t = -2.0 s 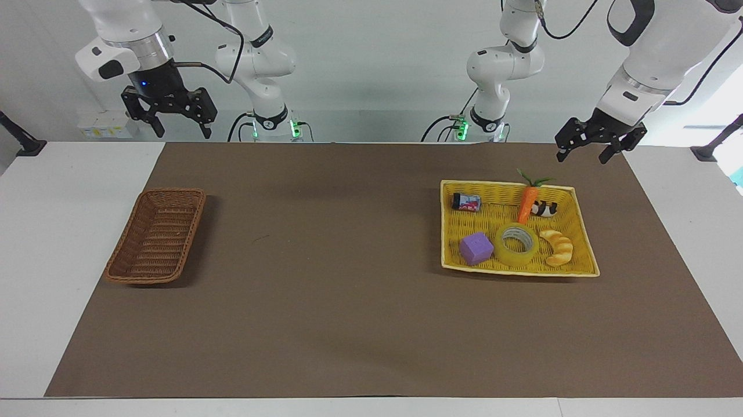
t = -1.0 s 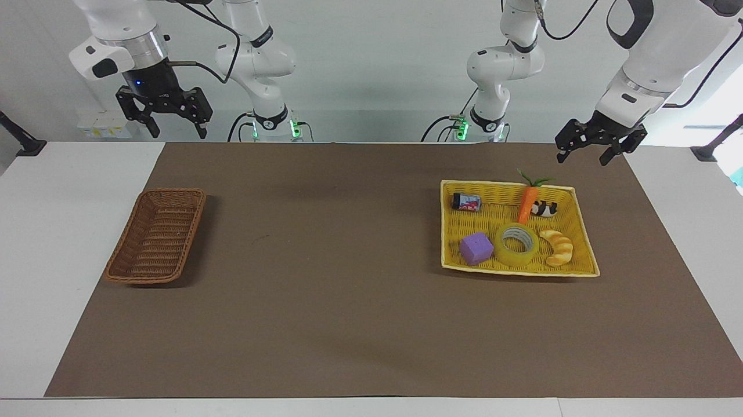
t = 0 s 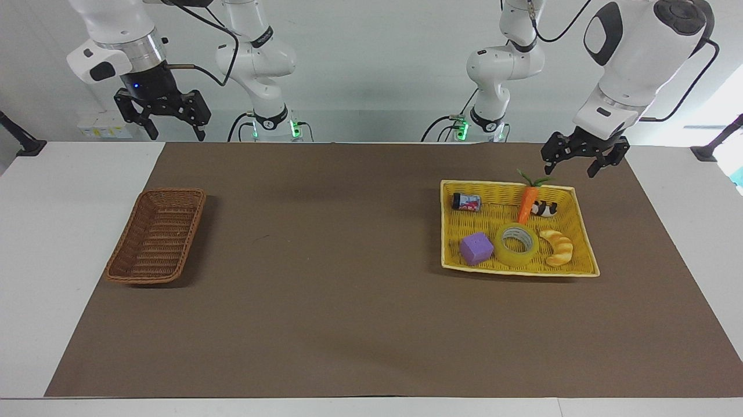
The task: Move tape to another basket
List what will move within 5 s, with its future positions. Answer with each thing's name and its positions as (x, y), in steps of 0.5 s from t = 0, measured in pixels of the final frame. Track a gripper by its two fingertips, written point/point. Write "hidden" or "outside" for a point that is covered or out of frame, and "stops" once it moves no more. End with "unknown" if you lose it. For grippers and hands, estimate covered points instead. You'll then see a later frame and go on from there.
yellow tape roll: (515, 243) (515, 243) (515, 243) (515, 243) (512, 242) (509, 234) (516, 227) (489, 216) (444, 199) (397, 183) (364, 173)
robot's left gripper: (550, 172)/(590, 174) (539, 184)/(577, 187) (526, 208)/(561, 212) (515, 234)/(543, 237) (512, 238)/(530, 240) (516, 240)/(523, 240) (527, 234)/(534, 235) (504, 221)/(512, 221) (456, 203)/(463, 202) (407, 189)/(415, 189) (371, 179)/(378, 180)
robot's right gripper: (157, 136)/(201, 138) (157, 137)/(201, 138) (157, 137)/(201, 138) (157, 137)/(200, 138) (157, 137)/(201, 139) (157, 138)/(201, 139) (157, 135)/(200, 136) (177, 138)/(221, 136) (230, 163)/(270, 156) (296, 176)/(331, 166) (314, 182)/(345, 167)

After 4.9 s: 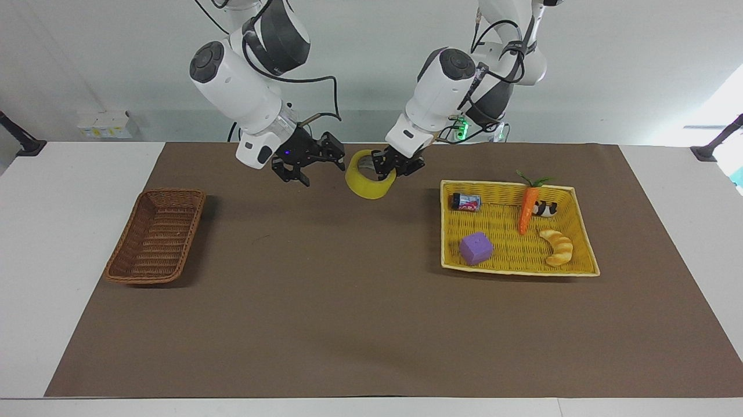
yellow tape roll: (370, 174) (347, 171) (336, 172) (333, 171) (279, 174) (213, 183) (162, 206) (159, 222) (165, 225) (166, 228) (163, 233)
robot's left gripper: (380, 182)/(388, 182) (355, 178)/(363, 179) (346, 180)/(354, 181) (347, 170)/(377, 175) (390, 179)/(418, 179) (471, 204)/(501, 202) (545, 188)/(581, 188) (570, 171)/(610, 170) (572, 172)/(612, 171) (568, 172)/(608, 171) (575, 170)/(614, 169)
robot's right gripper: (310, 182)/(342, 168) (313, 184)/(344, 167) (317, 181)/(334, 171) (323, 179)/(326, 178) (286, 181)/(286, 181) (206, 185)/(206, 184) (154, 215)/(154, 215) (154, 226)/(155, 226) (161, 229)/(164, 228) (139, 230)/(160, 225) (115, 227)/(149, 217)

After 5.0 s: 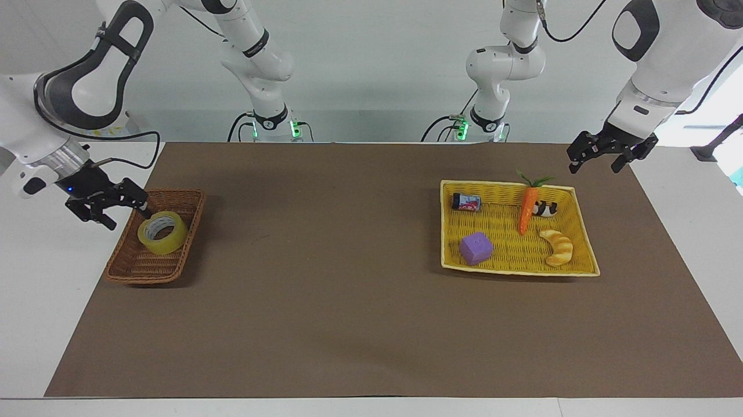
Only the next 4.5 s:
robot's right gripper: (115, 227)/(149, 217) (126, 214)/(167, 210) (180, 187)/(221, 189) (209, 149)/(250, 155) (186, 132)/(225, 138) (176, 133)/(216, 137) (169, 131)/(210, 136) (169, 130)/(211, 133) stops

